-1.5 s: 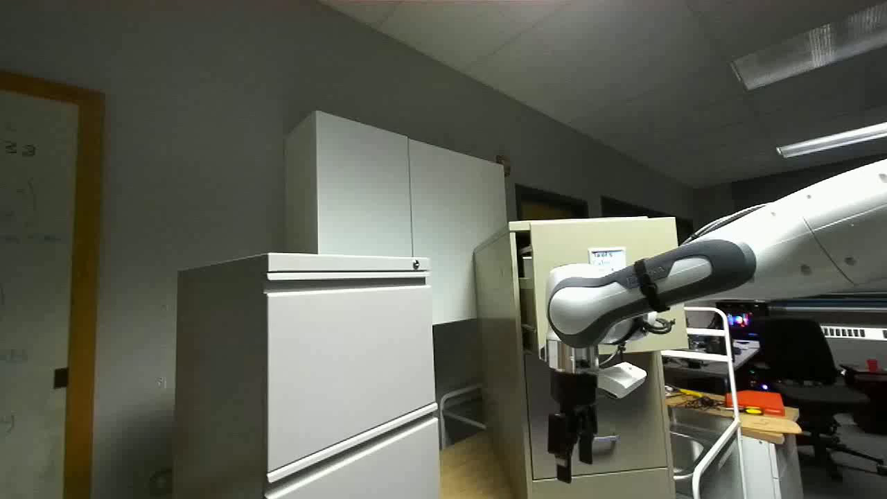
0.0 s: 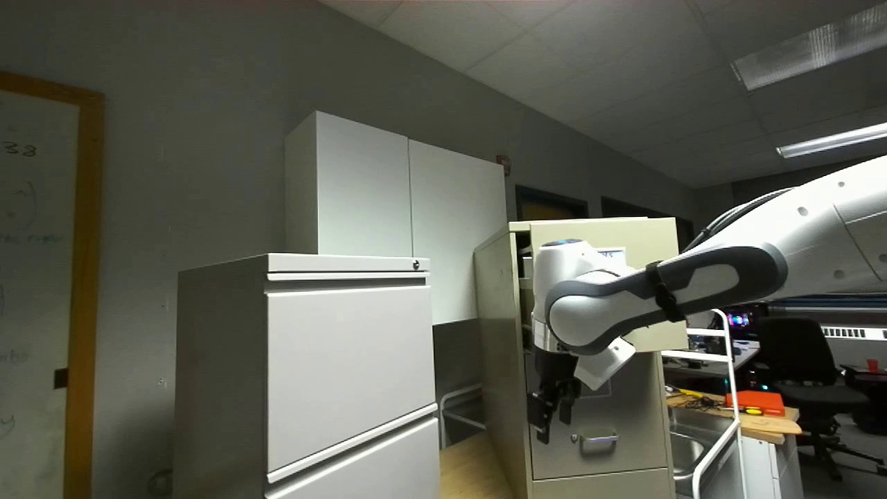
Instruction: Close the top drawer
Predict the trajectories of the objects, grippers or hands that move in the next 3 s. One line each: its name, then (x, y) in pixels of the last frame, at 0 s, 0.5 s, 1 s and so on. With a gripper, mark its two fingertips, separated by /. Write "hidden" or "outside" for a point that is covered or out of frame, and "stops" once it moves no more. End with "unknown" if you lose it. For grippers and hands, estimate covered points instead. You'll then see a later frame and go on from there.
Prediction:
gripper: (564, 422)/(542, 439) (553, 376)/(546, 382) (554, 332)/(554, 332) (567, 310)/(567, 310) (566, 310)/(565, 310) (559, 309)/(559, 309) (551, 308)/(551, 308)

